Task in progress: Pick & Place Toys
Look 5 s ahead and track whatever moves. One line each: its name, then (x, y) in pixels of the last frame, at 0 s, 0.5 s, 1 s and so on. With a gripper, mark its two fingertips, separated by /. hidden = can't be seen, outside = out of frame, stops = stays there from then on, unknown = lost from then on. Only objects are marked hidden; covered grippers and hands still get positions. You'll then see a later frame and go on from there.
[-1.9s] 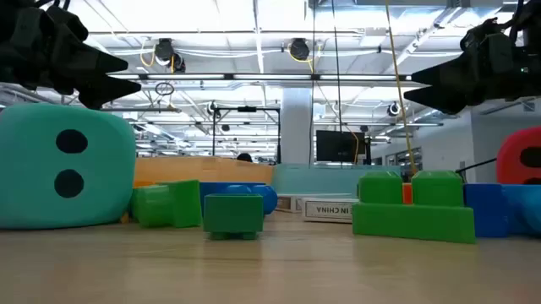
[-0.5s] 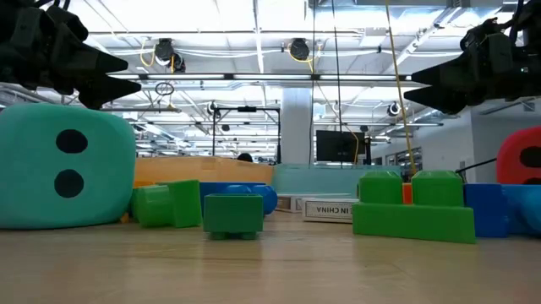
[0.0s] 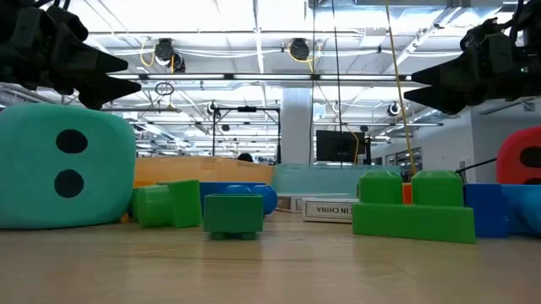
robot's left gripper: (141, 88)/(128, 66) (141, 88)/(128, 67) (141, 88)/(128, 66) (141, 88)/(128, 66) (141, 88)/(128, 66) (141, 88)/(128, 66) (143, 52)/(129, 20) (146, 56)/(137, 19) (203, 65)/(195, 24) (235, 162)/(202, 163) (232, 177)/(192, 191)

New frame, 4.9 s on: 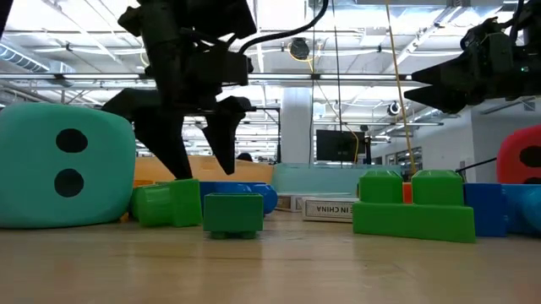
large teal foam die: (62, 165) (63, 165) (65, 160) (68, 154) (71, 147) (88, 150) stops
blue block with round studs: (237, 199) (237, 199) (238, 200) (239, 200) (240, 200) (258, 201) stops
white card box: hidden hidden hidden hidden hidden (251, 144) (221, 79) (172, 125) hidden hidden hidden
robot's left gripper: (231, 174)/(192, 186) (240, 170)/(195, 189) (236, 197)/(185, 209) (234, 221)/(181, 233) (241, 215)/(200, 225) (291, 125)/(272, 134) (239, 79)/(246, 72) (175, 129)/(191, 127) (145, 158)/(166, 158) (147, 154)/(167, 154) (174, 84)/(186, 72)

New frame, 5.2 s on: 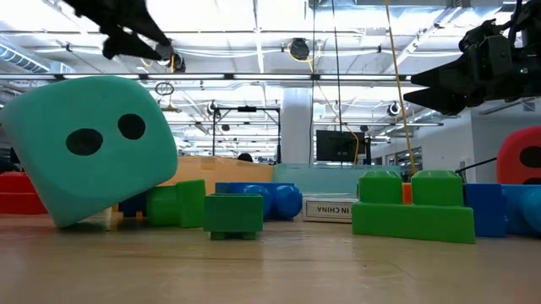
white card box: (312, 203) (312, 203) (312, 203) (312, 203) (312, 203) (312, 203) (312, 203) (312, 203) (312, 203) (314, 188) (313, 117)
robot's left gripper: (162, 59)/(169, 44) (145, 79)/(143, 60) (138, 89)/(129, 68) (136, 80)/(124, 61) (136, 80)/(124, 60) (136, 79)/(124, 60) (136, 79)/(125, 61) (136, 80)/(124, 60) (136, 79)/(125, 62) (136, 80)/(124, 61) (138, 69)/(125, 46)
robot's right gripper: (414, 88)/(407, 103) (414, 88)/(407, 103) (413, 64)/(405, 87) (413, 55)/(405, 87) (404, 74)/(413, 102) (388, 76)/(395, 108) (330, 110)/(326, 122) (308, 173)/(290, 176) (307, 211)/(291, 205) (299, 176)/(289, 175) (298, 88)/(291, 98)

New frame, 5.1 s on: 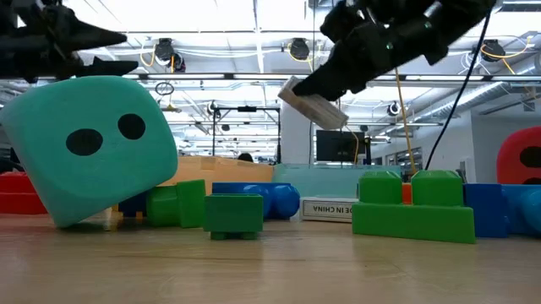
white card box: (313, 103) (311, 106) (295, 104) (285, 89) (273, 85) (218, 70) hidden hidden hidden hidden hidden
robot's left gripper: (139, 64)/(128, 39) (150, 83)/(147, 56) (206, 95)/(221, 62) (270, 95)/(293, 65) (286, 89)/(291, 80) (220, 72)/(223, 69) (149, 118)/(154, 117) (131, 141)/(142, 138) (125, 142)/(149, 137) (158, 83)/(174, 67) (145, 73)/(149, 54)
robot's right gripper: (297, 89)/(293, 98) (295, 95)/(298, 93) (278, 100)/(283, 88) (270, 90)/(275, 74) (269, 84)/(275, 67) (293, 76)/(303, 68) (325, 72)/(335, 70) (328, 76)/(337, 74) stops

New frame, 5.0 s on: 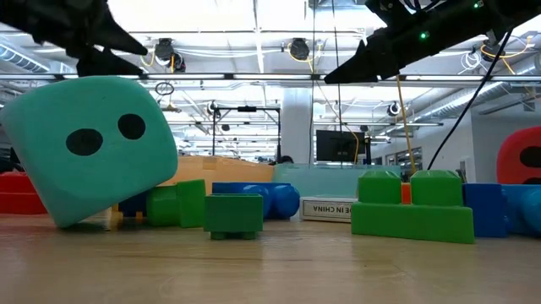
blue block with round studs: (255, 201) (255, 201) (255, 201) (255, 201) (255, 201) (235, 201) (216, 200) stops
white card box: (336, 209) (336, 209) (336, 209) (336, 209) (336, 209) (312, 205) (288, 200) (291, 201) (301, 203) (307, 205) (307, 205)
robot's left gripper: (145, 73)/(149, 54) (135, 80)/(132, 64) (137, 70)/(128, 52) (137, 78)/(129, 64) (138, 79)/(124, 60) stops
robot's right gripper: (328, 78)/(337, 74) (328, 77)/(337, 75) (325, 72)/(332, 73) (323, 67)/(327, 74) (320, 74)/(304, 96) (347, 193)/(319, 189) (303, 168)/(283, 156) (286, 176)/(276, 163) (323, 192)/(299, 173) (248, 112)/(250, 93) (224, 84)/(234, 92)

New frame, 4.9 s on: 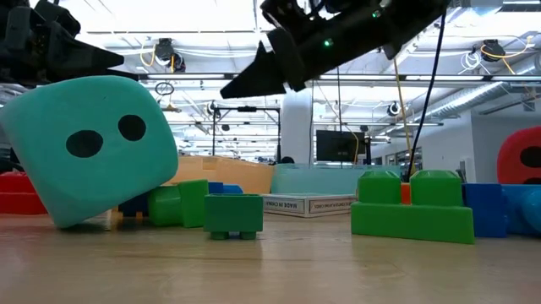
white card box: (307, 205) (307, 205) (305, 206) (311, 203) (309, 201) (308, 201) (307, 181) (298, 134) (294, 110) (293, 96) (300, 99)
robot's left gripper: (138, 78)/(124, 61) (138, 78)/(124, 61) (138, 78)/(124, 60) (138, 78)/(124, 61) (138, 78)/(124, 61) (138, 78)/(124, 61) (139, 63)/(124, 39) (141, 73)/(137, 43) (154, 91)/(156, 62) (215, 75)/(224, 49) (277, 87)/(293, 62)
robot's right gripper: (227, 91)/(238, 93) (254, 91)/(240, 110) (316, 208)/(281, 203) (318, 174)/(286, 171) (325, 201)/(297, 191) (336, 220)/(319, 215) (314, 145)/(303, 146) (296, 115)/(297, 112) (296, 118)/(298, 109) (295, 107)/(300, 91) (298, 106)/(303, 89)

